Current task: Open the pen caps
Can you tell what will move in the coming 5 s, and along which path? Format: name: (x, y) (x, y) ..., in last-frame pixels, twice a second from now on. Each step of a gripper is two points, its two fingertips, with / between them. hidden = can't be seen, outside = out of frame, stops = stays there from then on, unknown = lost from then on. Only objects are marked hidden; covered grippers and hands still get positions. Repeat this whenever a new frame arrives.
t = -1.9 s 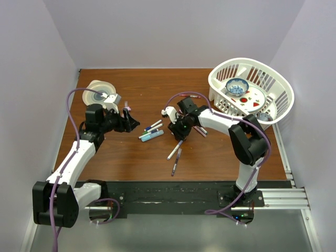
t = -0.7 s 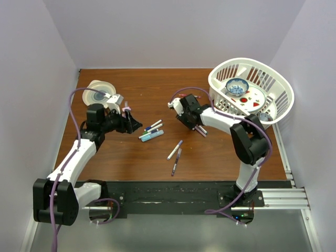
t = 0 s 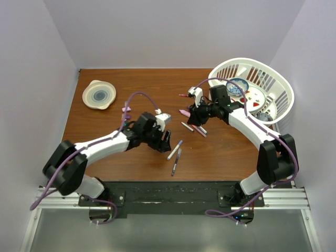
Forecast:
white marker with pale blue cap: (175, 150) (175, 150) (173, 148) (169, 139) (172, 129) (173, 131) (174, 132) (175, 135) (176, 137) (173, 135) (169, 134)
pale blue marker cap: (181, 142) (181, 142) hidden (172, 131) (172, 118) (171, 120) (171, 122) (171, 125) (171, 127) hidden hidden
robot's left gripper: (162, 144)/(171, 149) (170, 149)/(175, 152) (171, 151)/(171, 151) (166, 143)/(166, 143) (173, 133)/(174, 133) (176, 132)/(176, 132) (174, 132)/(179, 133) (166, 128)/(173, 129) (172, 127)/(176, 128) (174, 125)/(175, 126) (145, 107)/(146, 107)
robot's right gripper: (187, 123)/(190, 120) (189, 122)/(191, 119) (189, 121)/(192, 119) (185, 126)/(187, 124) (173, 135)/(175, 131) (172, 128)/(173, 127) (171, 129)/(171, 129) (172, 138)/(172, 138) (172, 139)/(172, 139) (172, 139)/(172, 139) (164, 133)/(164, 132)

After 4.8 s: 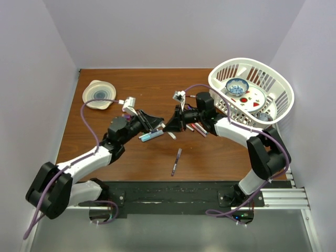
white marker with pale blue cap: (167, 130) (173, 143) (175, 142) (179, 138) (189, 129) (199, 125) (199, 128) stops
robot's left gripper: (160, 117)/(161, 117) (121, 107)/(122, 106) (120, 131)/(121, 130) (118, 126)/(123, 119) (110, 109)/(121, 102) (118, 112)/(132, 113) (119, 114)/(133, 115) (122, 115)/(136, 117) (141, 125)/(150, 129) (166, 151)/(175, 155) (178, 148)/(182, 151)
robot's right gripper: (164, 131)/(164, 130) (169, 144)/(169, 143) (171, 143)/(171, 142) (175, 139)/(175, 139) (186, 128)/(187, 127) (194, 124)/(195, 123) (197, 127)/(198, 126) (197, 128)/(199, 126) (193, 129)/(197, 124) (198, 115)/(204, 109) (199, 115)/(204, 109)

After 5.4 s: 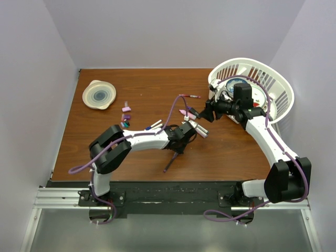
thin purple pen: (172, 161) (163, 145) (168, 135) (175, 132) (175, 132) (175, 132) (172, 133) (171, 142) (174, 138) (176, 136) (185, 126)
translucent pen cap: (177, 152) (166, 136) (168, 125) (172, 122) (172, 122) (172, 122) (169, 122) hidden hidden (116, 122) (118, 121)
robot's left gripper: (179, 149)/(180, 150) (166, 136)/(168, 136) (170, 118)/(171, 117) (169, 118)/(173, 116) (167, 120)/(174, 117) (173, 118)/(176, 117) (166, 113)/(167, 112) (121, 94)/(122, 93) (117, 117)/(119, 116) (113, 121)/(120, 117) (111, 104)/(122, 99)
robot's right gripper: (199, 114)/(204, 108) (196, 118)/(201, 112) (169, 143)/(171, 137) (169, 137)/(169, 137) (171, 137)/(171, 137) (171, 138)/(171, 137) (165, 136)/(166, 135) (166, 146)/(166, 146) (170, 144)/(170, 144) (172, 141)/(172, 140) (184, 127)/(184, 127)

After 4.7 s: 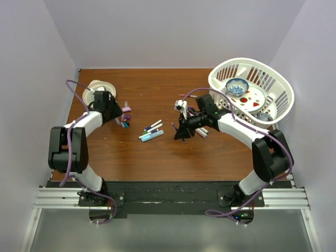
thin purple pen: (179, 133) (191, 120) (196, 120) (197, 124) stops
robot's left gripper: (112, 117)/(121, 112) (112, 98)/(125, 97) (119, 113)/(132, 115) (119, 113)/(133, 115) (120, 113)/(133, 115) (125, 116)/(138, 119) (140, 129)/(147, 131) (145, 129)/(151, 131) (145, 135)/(152, 139) (145, 135)/(150, 138) (145, 137)/(149, 139)
robot's right gripper: (175, 138)/(175, 137) (189, 118)/(190, 117) (197, 126)/(197, 125) (197, 126)/(198, 124) (198, 126)/(199, 124) (194, 125)/(196, 121) (189, 129)/(191, 125) (187, 131)/(188, 127) stops

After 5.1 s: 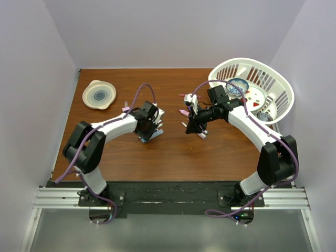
light blue highlighter: (152, 136) (152, 136) (154, 137) (161, 142) (176, 151) (177, 150) (175, 142) (173, 135) (173, 131) (172, 133) (171, 135)
light blue highlighter cap: (145, 140) (146, 141) (148, 143) (155, 148) (169, 158) (170, 153) (168, 141) (165, 130) (167, 125) (166, 127) (166, 128)
robot's left gripper: (144, 137)/(149, 140) (146, 139)/(150, 142) (147, 141)/(152, 144) (154, 146)/(157, 148) (170, 157)/(172, 158) (174, 158)/(175, 159) (160, 133)/(168, 137) (156, 128)/(165, 125) (162, 127)/(168, 122) (166, 127)/(170, 123) (167, 126)/(169, 123)
robot's right gripper: (186, 132)/(187, 128) (186, 132)/(187, 128) (186, 132)/(187, 128) (186, 137)/(186, 131) (189, 158)/(185, 144) (182, 157)/(180, 150) (178, 150)/(178, 148) (171, 139)/(172, 138) (170, 134)/(171, 134) stops

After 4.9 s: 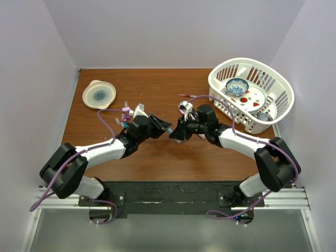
light blue highlighter: (172, 134) (168, 138) (173, 139) (177, 138) (191, 125) (203, 121) (205, 127) stops
light blue highlighter cap: (166, 128) hidden hidden (116, 124) (116, 123) (116, 123) hidden hidden hidden hidden hidden
robot's left gripper: (169, 127)/(171, 124) (124, 105)/(125, 101) (114, 129)/(116, 125) (115, 130)/(119, 119) (112, 114)/(121, 104) (116, 111)/(131, 112) (118, 113)/(133, 115) (129, 119)/(141, 122) (141, 133)/(148, 135) (140, 138)/(145, 139) (142, 138)/(144, 139)
robot's right gripper: (170, 136)/(171, 135) (166, 140)/(167, 139) (171, 142)/(171, 141) (172, 143)/(173, 142) (189, 124)/(190, 123) (202, 124)/(203, 123) (204, 129)/(207, 127) (204, 120)/(207, 117) (197, 124)/(199, 120) stops

